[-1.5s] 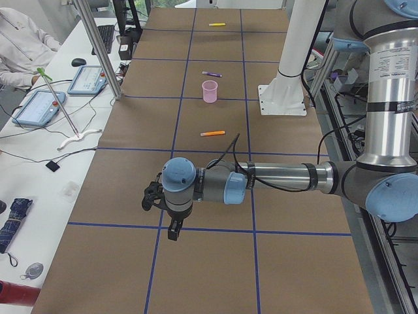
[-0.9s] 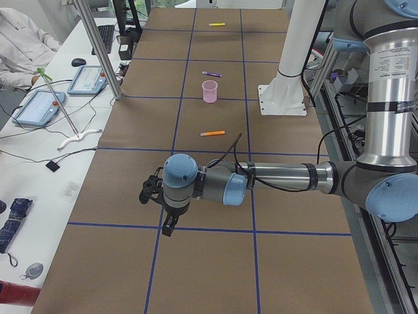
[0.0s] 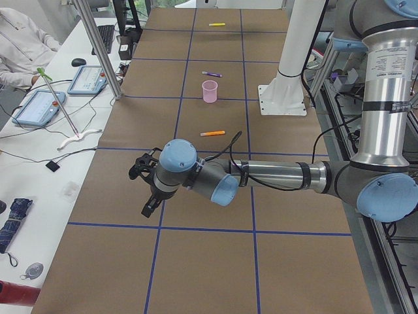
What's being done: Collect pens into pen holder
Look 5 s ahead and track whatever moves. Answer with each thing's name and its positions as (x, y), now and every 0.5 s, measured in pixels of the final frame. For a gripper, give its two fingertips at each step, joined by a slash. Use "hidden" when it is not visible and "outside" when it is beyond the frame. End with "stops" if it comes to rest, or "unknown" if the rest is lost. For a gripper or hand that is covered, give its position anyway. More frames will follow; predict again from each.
yellow pen: (217, 25) (217, 25) (217, 25) (217, 25) (217, 25) (217, 25) (216, 25) (209, 23) (198, 24) (191, 32) (195, 51)
robot's right gripper: (206, 3)/outside (211, 10)/(210, 5) (213, 19)/(213, 14) (214, 23)/(214, 19) (213, 25)/(213, 22) (214, 26)/(213, 23) (213, 26)/(213, 24) (207, 24)/(206, 23) (194, 21)/(193, 20) (186, 30)/(185, 30) (186, 50)/(184, 50)

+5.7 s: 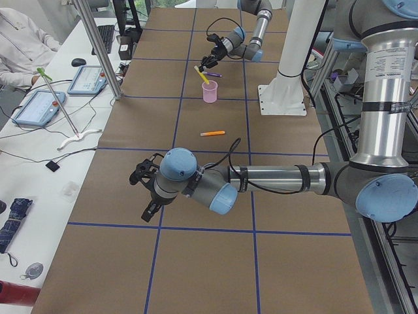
yellow pen: (202, 75) (208, 83) (209, 91) (209, 91) (209, 91) (209, 91) (209, 91) hidden hidden (209, 91) (209, 91)
robot's left gripper: (149, 216)/(164, 196) (149, 218)/(164, 198) (149, 218)/(164, 198) (150, 211)/(166, 193) (163, 190)/(174, 173) (178, 163)/(183, 147) (190, 148)/(192, 134) (202, 137)/(202, 125) (211, 135)/(211, 124) (212, 136)/(212, 130) (212, 136)/(212, 132)
robot's right gripper: (199, 70)/(198, 70) (206, 78)/(205, 77) (205, 78)/(202, 74) (203, 74)/(197, 68) (189, 66)/(186, 59) (181, 49)/(181, 43) (182, 33)/(180, 27) (187, 26)/(186, 20) stops

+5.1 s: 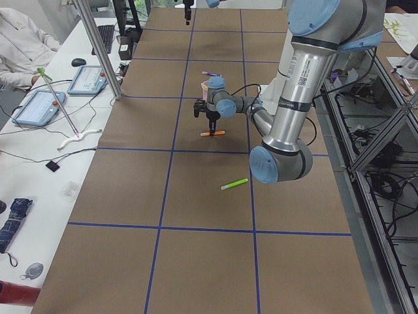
orange pen: (213, 133) (213, 134) (212, 132) (203, 111) (197, 93) (200, 80) (202, 74) (204, 79) (206, 84) (208, 90) (209, 92)
robot's left gripper: (212, 136)/(212, 132) (212, 136)/(212, 134) (212, 136)/(212, 134) (206, 124)/(206, 121) (194, 92)/(195, 90) (193, 74)/(195, 72) (200, 73)/(202, 71) (201, 77)/(203, 75) (200, 79)/(207, 72) (199, 78)/(210, 68) (190, 84)/(201, 75)

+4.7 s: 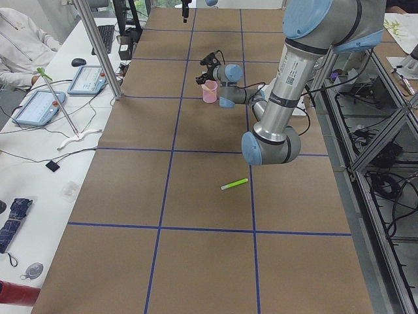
robot's left gripper: (197, 79)/(208, 70) (185, 90)/(196, 81) (182, 102)/(192, 92) (183, 102)/(193, 92) (183, 102)/(193, 92) (181, 102)/(191, 93) stops
robot's right gripper: (185, 22)/(184, 17) (185, 25)/(184, 20) (191, 40)/(193, 35) (203, 61)/(205, 54) (209, 71)/(211, 64) (209, 73)/(211, 68) (208, 75)/(210, 71) (208, 74)/(209, 72) (207, 73)/(208, 71) (197, 65)/(197, 63) (192, 61)/(193, 60)

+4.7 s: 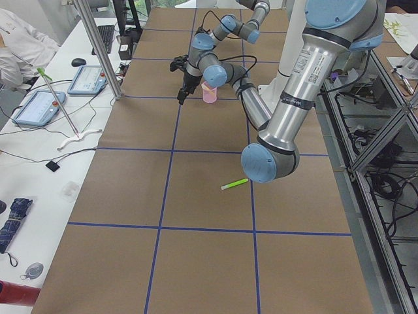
robot's left gripper: (181, 104)/(191, 94) (182, 105)/(191, 96) (182, 106)/(191, 97) (182, 107)/(192, 97) (182, 108)/(191, 98) (189, 124)/(193, 111) (201, 143)/(200, 130) (217, 168)/(213, 153) (228, 187)/(223, 171) (231, 190)/(227, 177) (231, 188)/(229, 180)
robot's right gripper: (192, 62)/(193, 60) (195, 63)/(196, 61) (200, 71)/(200, 70) (202, 76)/(202, 73) (202, 73)/(203, 66) (188, 65)/(191, 58) (182, 42)/(182, 35) (181, 29)/(179, 22) (184, 24)/(180, 18) stops

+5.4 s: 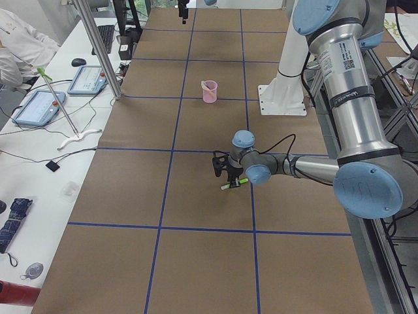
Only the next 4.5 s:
green pen: (234, 184) (234, 184) (230, 178) (220, 161) (211, 142) (208, 118) (205, 94) (204, 79) (207, 87) (209, 92)
robot's left gripper: (231, 188)/(229, 181) (231, 189)/(230, 183) (231, 188)/(230, 184) (229, 180)/(228, 177) (202, 134)/(203, 131) (199, 93)/(201, 91) (200, 75)/(202, 73) (199, 74)/(201, 72) (199, 76)/(203, 72) (198, 76)/(208, 67)

